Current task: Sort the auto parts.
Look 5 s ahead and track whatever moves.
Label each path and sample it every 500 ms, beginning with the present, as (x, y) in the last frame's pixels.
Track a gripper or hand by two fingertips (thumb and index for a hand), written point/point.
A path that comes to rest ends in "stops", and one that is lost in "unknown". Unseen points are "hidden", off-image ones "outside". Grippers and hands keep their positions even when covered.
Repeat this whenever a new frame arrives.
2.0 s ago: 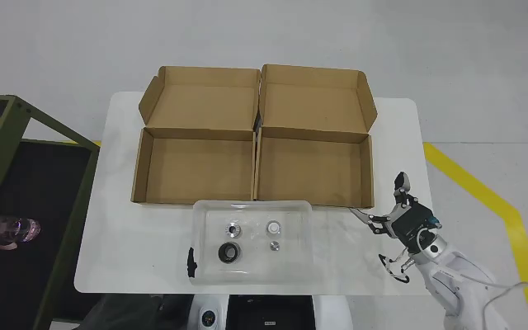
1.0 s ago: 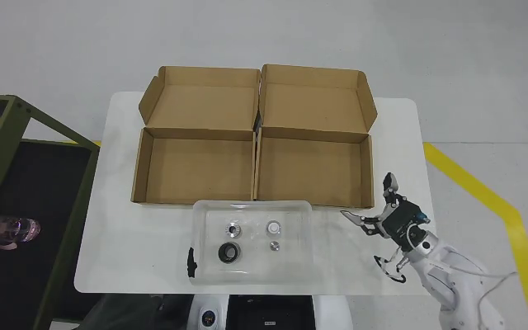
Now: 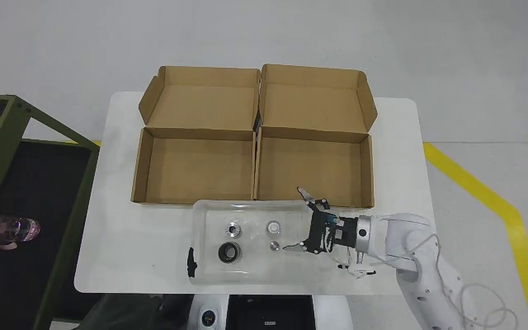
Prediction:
small white bottle: (273, 229) (273, 229) (273, 228) (272, 228) (271, 228) (263, 222) (278, 193) (281, 167) (279, 153) stops
robot's right gripper: (284, 251)/(295, 191) (273, 266)/(276, 206) (268, 267)/(269, 214) (267, 241)/(269, 216) (263, 237)/(265, 219) (259, 231)/(260, 210) (275, 201)/(278, 179) (278, 172)/(283, 153) (273, 155)/(280, 140) (273, 149)/(280, 136) (273, 148)/(281, 135)

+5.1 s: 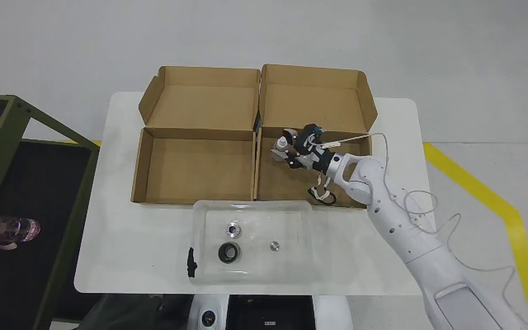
small metal fitting: (275, 246) (275, 246) (275, 246) (275, 246) hidden hidden hidden (273, 246) (266, 242) (252, 231) (253, 217)
robot's right gripper: (271, 152)/(283, 133) (265, 173)/(287, 124) (269, 212)/(285, 153) (271, 256)/(278, 195) (266, 278)/(266, 218) (270, 268)/(272, 212) (273, 268)/(273, 217) (270, 252)/(270, 238) (260, 244)/(260, 238) (246, 233)/(246, 227) (249, 220)/(250, 213)

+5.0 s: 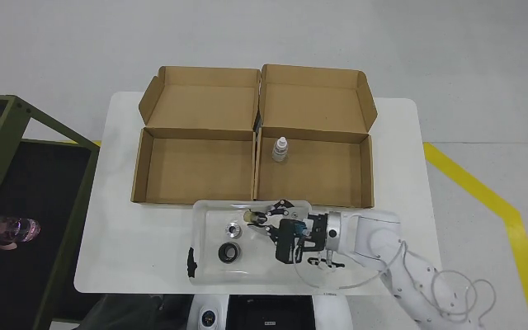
small metal fitting: (253, 217) (267, 200) (285, 179) (295, 169) hidden hidden hidden hidden (303, 158) stops
human hand on the right: outside outside outside outside outside outside outside (483, 83)/(488, 97) (358, 11)/(351, 18) outside outside
robot's right gripper: (249, 220)/(250, 213) (263, 203)/(265, 196) (279, 181)/(281, 175) (287, 171)/(289, 165) (299, 160)/(301, 155) (300, 158)/(301, 154) (293, 166)/(301, 146) (291, 169)/(302, 141) (276, 192)/(286, 156) (248, 225)/(252, 182) (235, 246)/(232, 209)

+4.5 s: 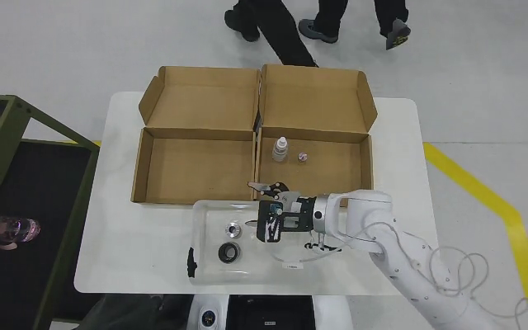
silver metal sleeve: (233, 230) (233, 230) (233, 230) (233, 230) hidden hidden hidden hidden hidden (229, 192) (245, 167)
robot's right gripper: (248, 225)/(252, 182) (235, 246)/(232, 209) (238, 242)/(237, 213) (242, 240)/(241, 213) (237, 242)/(236, 215) (232, 244)/(230, 217) (230, 235)/(229, 220) (225, 238)/(223, 222) (212, 235)/(211, 217) (223, 199)/(225, 180) (237, 176)/(242, 156)

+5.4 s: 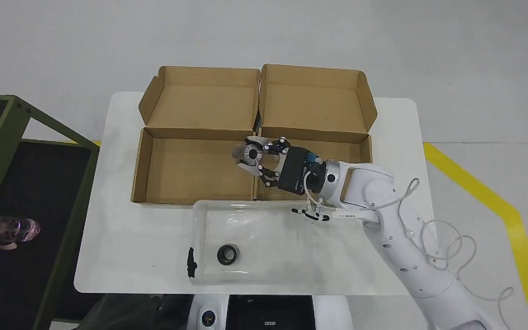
silver metal sleeve: (248, 153) (236, 153) (224, 152) hidden hidden hidden hidden hidden (233, 157) stops
robot's right gripper: (238, 162)/(245, 143) (224, 160)/(229, 142) (219, 159)/(223, 144) (224, 159)/(227, 145) (227, 164)/(230, 151) (226, 165)/(230, 148) (210, 168)/(216, 141) (194, 193)/(199, 158) (211, 241)/(213, 199) (225, 270)/(223, 225) (224, 276)/(221, 231)

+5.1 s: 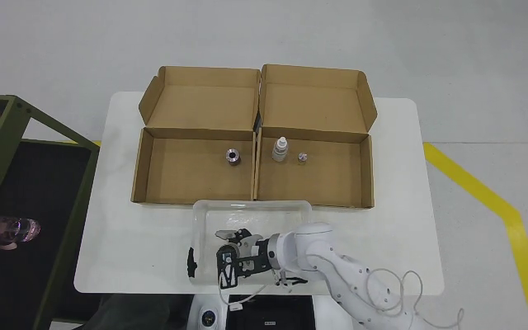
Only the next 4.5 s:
black ring: (228, 254) (226, 254) (222, 250) (219, 246) (229, 233) (230, 218) (235, 199) (240, 180) (236, 164) (225, 161)
robot's right gripper: (224, 276)/(221, 231) (224, 273)/(220, 234) (216, 264)/(214, 240) (216, 258)/(215, 233) (226, 246)/(225, 220) (226, 233)/(226, 204) (231, 221)/(233, 191) (236, 197)/(242, 169) (227, 176)/(234, 151) (218, 174)/(223, 151)

